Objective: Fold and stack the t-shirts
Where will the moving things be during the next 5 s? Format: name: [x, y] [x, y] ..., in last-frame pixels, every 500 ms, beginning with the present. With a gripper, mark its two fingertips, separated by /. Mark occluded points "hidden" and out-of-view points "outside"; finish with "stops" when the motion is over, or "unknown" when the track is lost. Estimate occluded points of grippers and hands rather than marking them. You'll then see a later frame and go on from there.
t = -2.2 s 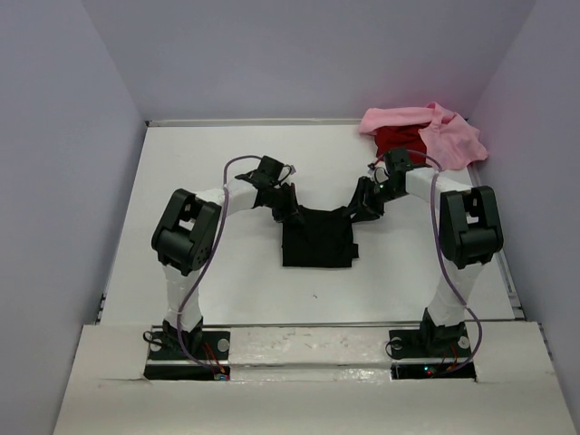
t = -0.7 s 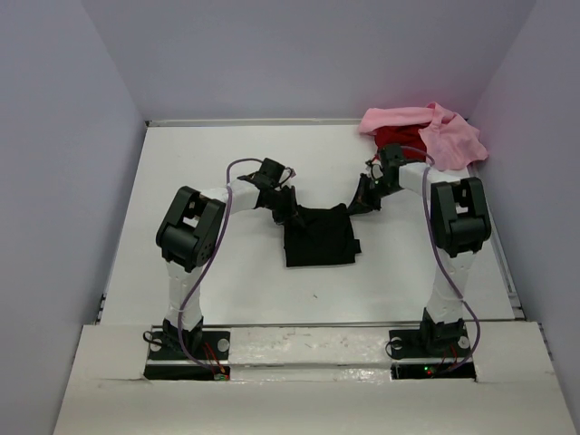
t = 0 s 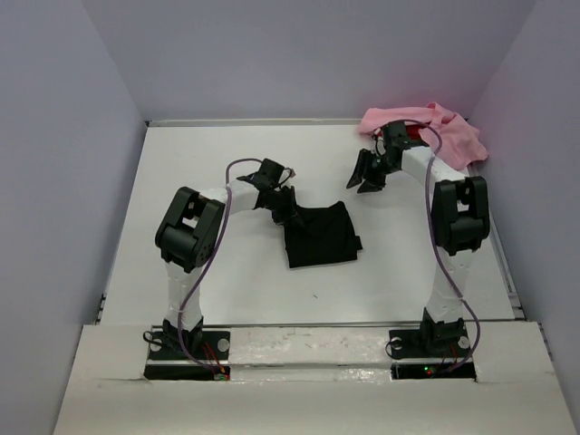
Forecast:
folded black t-shirt: [321, 236] [319, 235] [318, 235] [318, 235] [317, 234] [317, 233] [316, 233] [316, 233] [316, 233] [321, 231] [323, 224]
robot's left gripper: [304, 226]/[304, 226] [300, 223]/[300, 223] [298, 223]/[298, 223] [295, 220]/[295, 220] [294, 219]/[294, 219] [294, 206]/[294, 206] [276, 184]/[296, 181] [257, 243]/[285, 242] [272, 254]/[296, 248] [289, 239]/[308, 235] [301, 232]/[301, 232]
robot's right gripper: [348, 187]/[357, 191] [339, 215]/[339, 215] [319, 224]/[319, 224] [312, 232]/[312, 232] [313, 231]/[313, 231] [304, 201]/[308, 205] [325, 199]/[331, 202] [352, 216]/[361, 216] [357, 217]/[365, 217] [358, 220]/[367, 221] [359, 224]/[367, 225]

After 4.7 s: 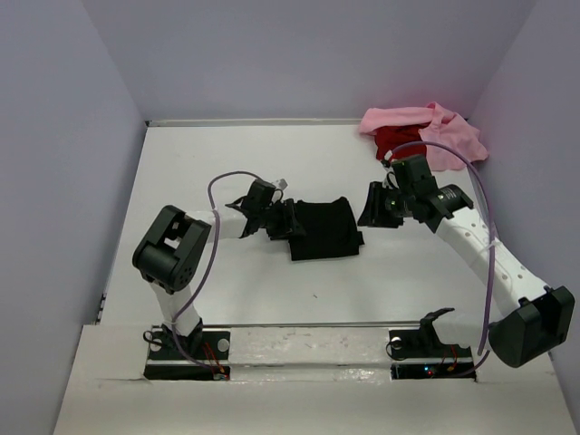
folded black t-shirt: [324, 229] [323, 218] [285, 193] [250, 171] [222, 163] [195, 154] [182, 153] [181, 151] [179, 150] [179, 150] [174, 149]
robot's left gripper: [294, 236]/[306, 233] [298, 223]/[298, 223] [258, 194]/[258, 194] [224, 179]/[224, 179] [194, 162]/[194, 162] [183, 166]/[183, 166] [163, 169]/[163, 169] [160, 161]/[159, 159] [163, 175]/[159, 150] [169, 183]/[176, 159] [192, 183]/[211, 163]
robot's right gripper: [358, 222]/[367, 223] [359, 226]/[367, 227] [359, 229]/[368, 230] [358, 230]/[367, 231] [359, 232]/[368, 233] [361, 236]/[370, 237] [362, 235]/[370, 236] [364, 235]/[372, 235] [361, 235]/[370, 236] [355, 230]/[363, 231] [349, 225]/[357, 226]

